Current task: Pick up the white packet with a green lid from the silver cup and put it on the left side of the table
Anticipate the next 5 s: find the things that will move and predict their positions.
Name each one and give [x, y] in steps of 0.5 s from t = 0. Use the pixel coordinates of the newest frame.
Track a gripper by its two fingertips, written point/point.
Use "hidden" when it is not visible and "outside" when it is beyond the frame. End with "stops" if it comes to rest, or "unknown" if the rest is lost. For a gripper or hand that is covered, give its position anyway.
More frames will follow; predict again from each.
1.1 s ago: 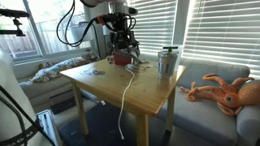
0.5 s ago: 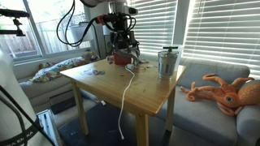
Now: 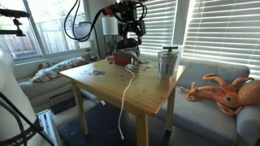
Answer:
white packet with green lid: [168, 62] [168, 62] [168, 62] [168, 62] [168, 62] [168, 62] [168, 60] [167, 54] [165, 41] [157, 33] [134, 45]
gripper: [140, 45]/[127, 44] [157, 33]/[142, 32] [163, 37]/[150, 33] [170, 44]/[159, 38] [174, 49]/[164, 43] [172, 54]/[166, 49] [169, 53]/[167, 52] [170, 47]/[167, 46] [168, 30]/[166, 30] [160, 19]/[158, 19] [136, 35]/[134, 35]

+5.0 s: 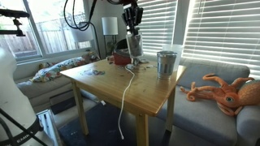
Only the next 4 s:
white packet with green lid: [134, 45] [123, 52] [112, 58] [104, 58] [93, 57] [94, 57] [100, 58] [104, 63] [105, 64]
gripper: [136, 35]/[134, 35] [119, 48]/[116, 48] [116, 49]/[112, 49] [104, 51]/[100, 51] [93, 50]/[90, 49] [95, 51]/[92, 50] [103, 52]/[100, 52] [113, 53]/[104, 50] [110, 50]/[97, 49]

